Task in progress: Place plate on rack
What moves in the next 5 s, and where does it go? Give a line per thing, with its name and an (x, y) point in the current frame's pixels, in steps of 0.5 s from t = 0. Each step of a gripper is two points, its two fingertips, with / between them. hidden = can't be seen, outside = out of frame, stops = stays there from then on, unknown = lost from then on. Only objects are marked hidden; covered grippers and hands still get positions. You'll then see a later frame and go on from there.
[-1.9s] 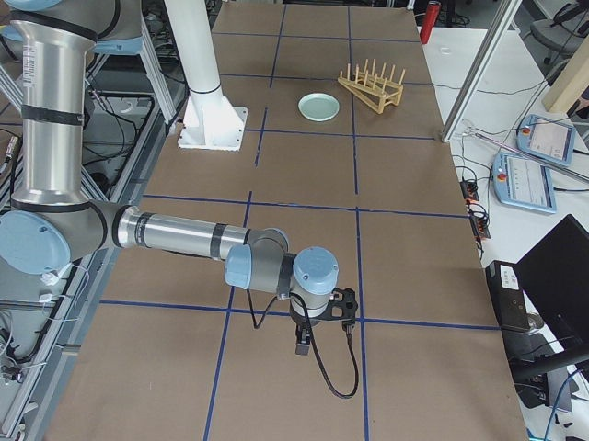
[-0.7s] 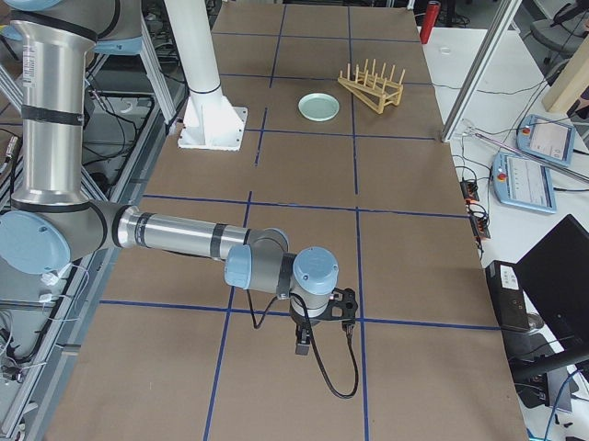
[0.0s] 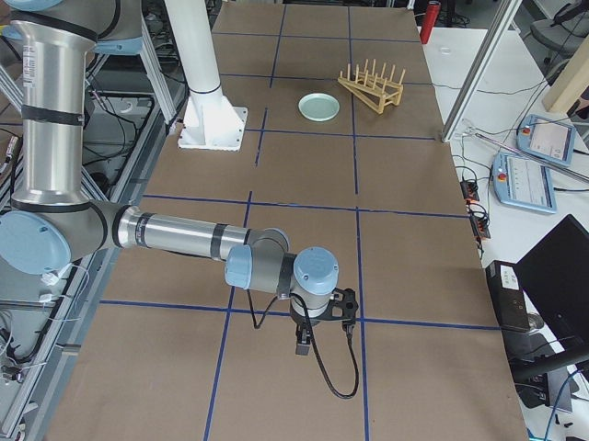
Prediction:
pale green plate: (318, 107) (318, 107) (318, 107) (318, 107) (318, 107) (329, 94) (345, 76) (361, 58) (377, 48) (393, 41) (395, 44)
right gripper: outside outside (336, 65)/(329, 58) (333, 90)/(329, 84) (331, 114)/(329, 111) (341, 104)/(339, 102) (357, 76)/(355, 76) (372, 49)/(371, 50) (386, 32)/(384, 34) (399, 21)/(397, 23) (400, 23)/(398, 25)

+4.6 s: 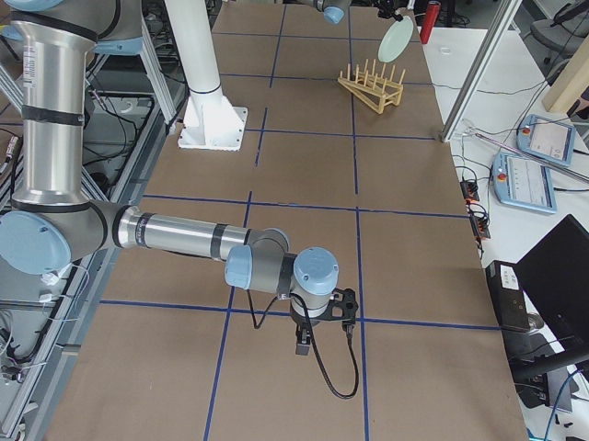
pale green plate: (396, 40) (395, 45) (394, 50) (393, 54) (391, 59) (391, 67) (390, 73) stops
right gripper: (401, 18)/(399, 20) (399, 24)/(397, 26) (397, 31)/(395, 32) (396, 36)/(393, 38) (395, 41)/(392, 43) (394, 46)/(390, 51) (394, 45)/(387, 54) (387, 34)/(380, 39) (372, 24)/(369, 25) outside outside

